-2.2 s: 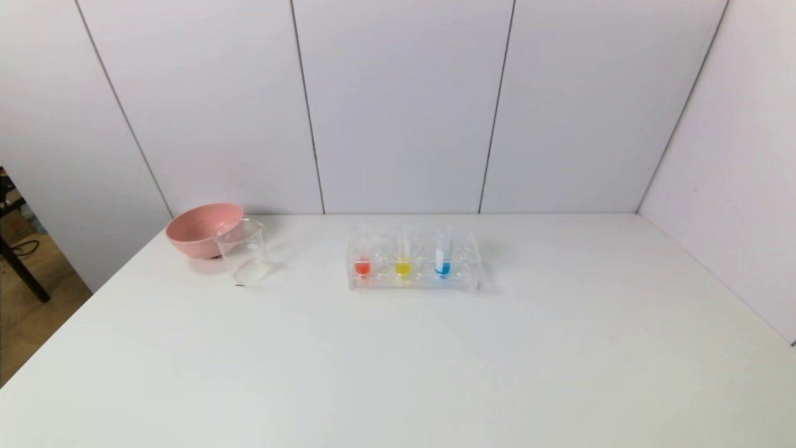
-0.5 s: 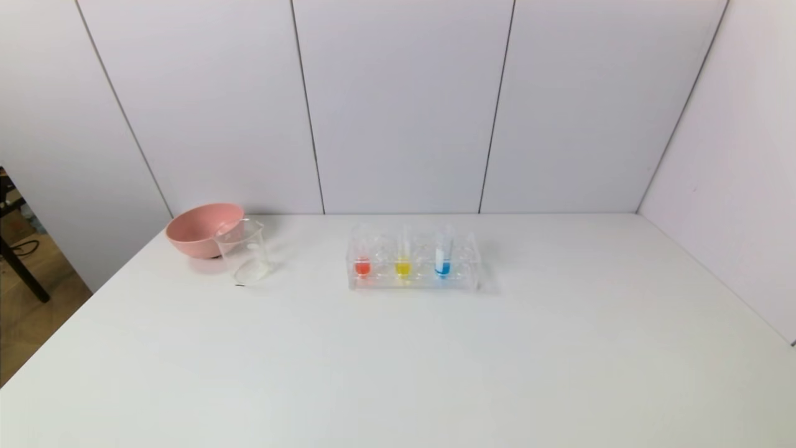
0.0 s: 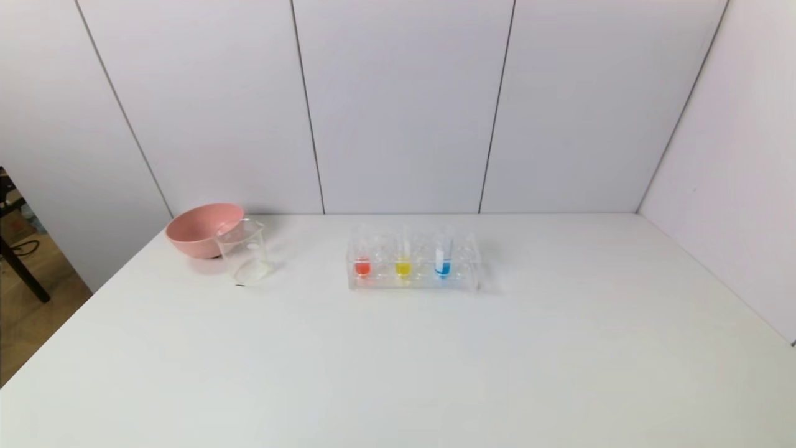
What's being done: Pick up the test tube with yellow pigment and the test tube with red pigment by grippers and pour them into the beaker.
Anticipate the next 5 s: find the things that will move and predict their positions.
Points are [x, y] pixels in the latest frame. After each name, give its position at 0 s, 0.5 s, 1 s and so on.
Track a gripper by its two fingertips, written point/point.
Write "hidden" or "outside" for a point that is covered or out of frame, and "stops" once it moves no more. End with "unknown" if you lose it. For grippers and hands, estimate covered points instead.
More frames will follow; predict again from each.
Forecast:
robot's left gripper: outside outside/[32, 377] [64, 236]/[143, 244] [191, 197]/[250, 203] [260, 210]/[312, 219] [290, 224]/[342, 233] [313, 240]/[365, 251] [324, 239]/[375, 248] [332, 241]/[381, 250] [336, 243]/[383, 251] [354, 246]/[370, 249]

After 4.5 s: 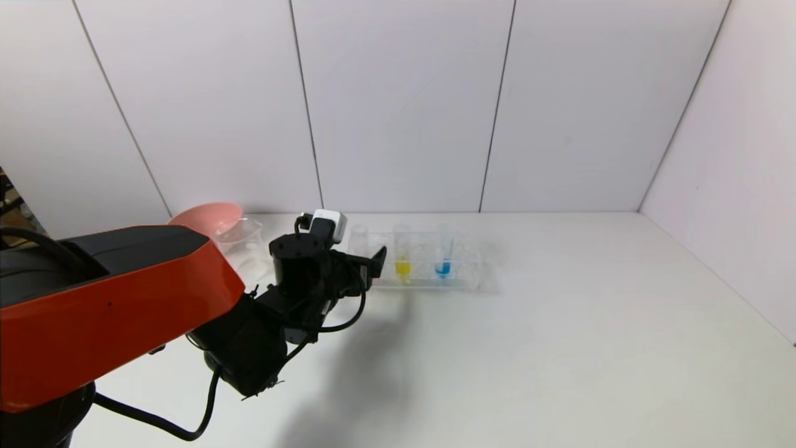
test tube with red pigment: [362, 255] [362, 255] [362, 255] [362, 254] [361, 245] [358, 231] [352, 216] [336, 201] [296, 186] [250, 181] [206, 183]
robot's left gripper: [337, 243]/[383, 251] [355, 246]/[369, 248] [359, 247]/[370, 249] [359, 246]/[370, 248] [358, 236]/[369, 238] [354, 222]/[366, 224] [348, 205]/[360, 207] [335, 195]/[348, 198] [293, 178]/[307, 180] [236, 172]/[251, 173] [196, 179]/[211, 180]

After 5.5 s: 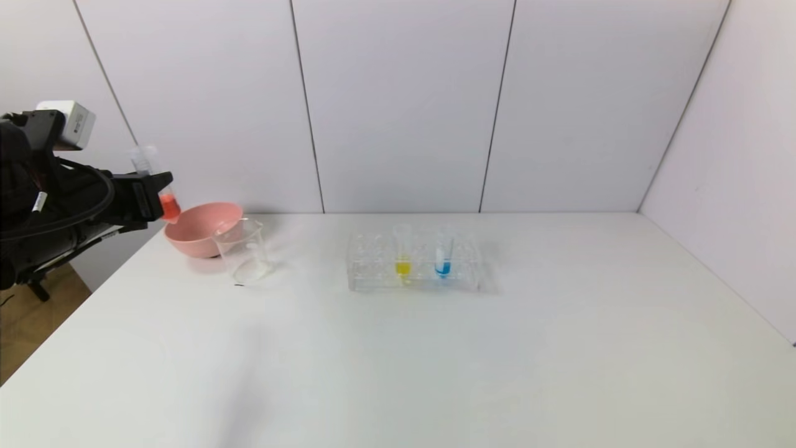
test tube with red pigment: [158, 184] [149, 187] [156, 191] [165, 196] [173, 201] [176, 205] stops
robot's left gripper: [150, 177]/[165, 177] [138, 179]/[152, 178] [141, 179]/[155, 179] [158, 186]/[170, 187] [169, 193]/[181, 195] [167, 201]/[177, 206] [174, 201]/[183, 206] [179, 200]/[188, 206] [181, 199]/[189, 207] [177, 198]/[184, 207] [176, 203]/[182, 212]

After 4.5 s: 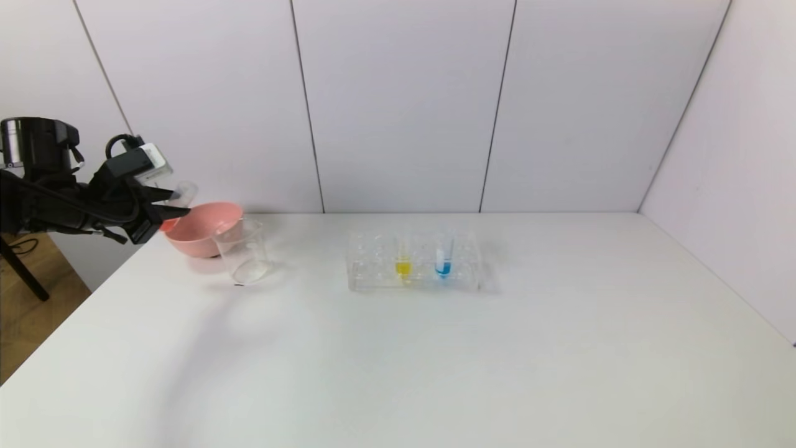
test tube with red pigment: [178, 208] [177, 208] [177, 210] [177, 214] [178, 219] [181, 219] [184, 219] stops
robot's left gripper: [177, 199]/[184, 208] [176, 202]/[181, 212] [177, 200]/[182, 210] [178, 208]/[181, 219] [182, 212]/[184, 223] [182, 214]/[183, 225] [185, 213]/[185, 225] [189, 212]/[188, 223] [187, 213]/[186, 225] stops

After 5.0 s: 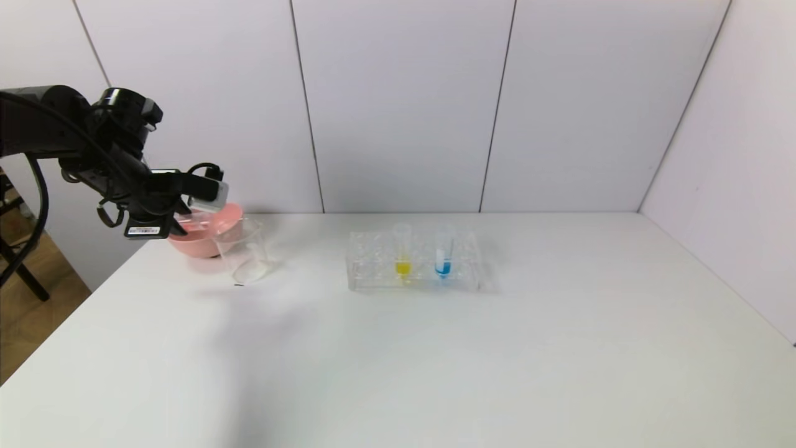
robot's left gripper: [185, 217]/[183, 229] [189, 216]/[186, 227] [190, 215]/[187, 226] [192, 213]/[189, 224] [194, 212]/[191, 223] stops

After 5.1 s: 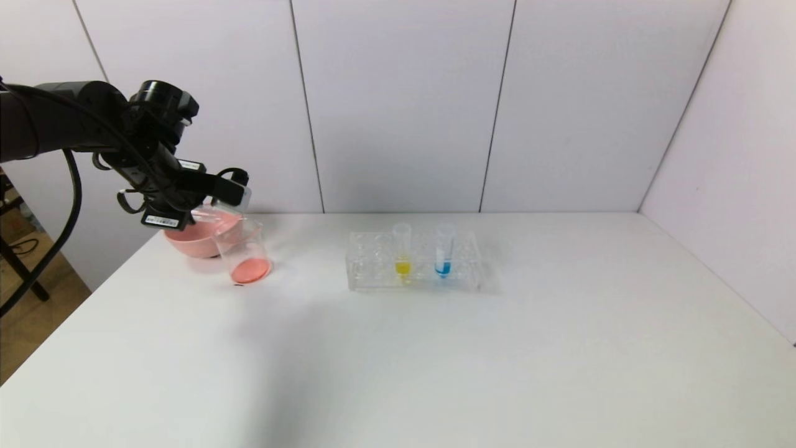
test tube with red pigment: [201, 215] [200, 217] [200, 215] [197, 188] [184, 159] [178, 156] [183, 170] [189, 184] [188, 197] stops
robot's left gripper: [197, 207]/[193, 218] [195, 208]/[191, 219] [193, 208]/[189, 219] [195, 181]/[196, 192] [183, 148]/[191, 157] [176, 142]/[188, 146] [184, 155]/[196, 156] [188, 176]/[199, 175] [183, 189]/[193, 188] stops

